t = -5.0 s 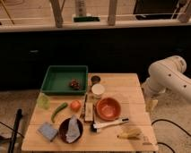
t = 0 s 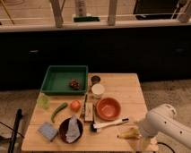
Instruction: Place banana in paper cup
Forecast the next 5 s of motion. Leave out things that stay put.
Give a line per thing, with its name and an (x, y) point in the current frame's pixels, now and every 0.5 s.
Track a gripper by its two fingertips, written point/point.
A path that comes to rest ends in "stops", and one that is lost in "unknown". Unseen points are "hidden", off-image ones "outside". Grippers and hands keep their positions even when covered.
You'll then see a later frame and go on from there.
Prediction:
yellow banana: (130, 134) (128, 131) (126, 128) (123, 124) (121, 121) (119, 118) (117, 115) (114, 112) (112, 108) (110, 105) (108, 102)
robot's right gripper: (142, 148)/(136, 124) (142, 147)/(136, 126) (141, 144)/(137, 131) (141, 139)/(140, 137) (140, 134)/(139, 131) (135, 129)/(134, 126) (129, 124)/(129, 121) (125, 118)/(125, 116) (122, 113)/(121, 111) (118, 107)/(118, 105) (116, 102)/(115, 101)

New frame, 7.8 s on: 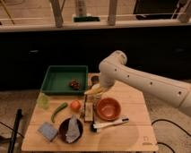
yellow banana: (97, 90) (95, 90) (95, 88) (95, 87) (95, 87) (96, 86) (97, 86) stops
robot's right gripper: (103, 91)/(101, 87) (101, 90)/(100, 88) (102, 86)/(101, 85) (101, 86)/(101, 85) (101, 85)/(100, 84) (102, 85)/(102, 84) (105, 89)/(99, 81) (108, 91)/(97, 78) stops

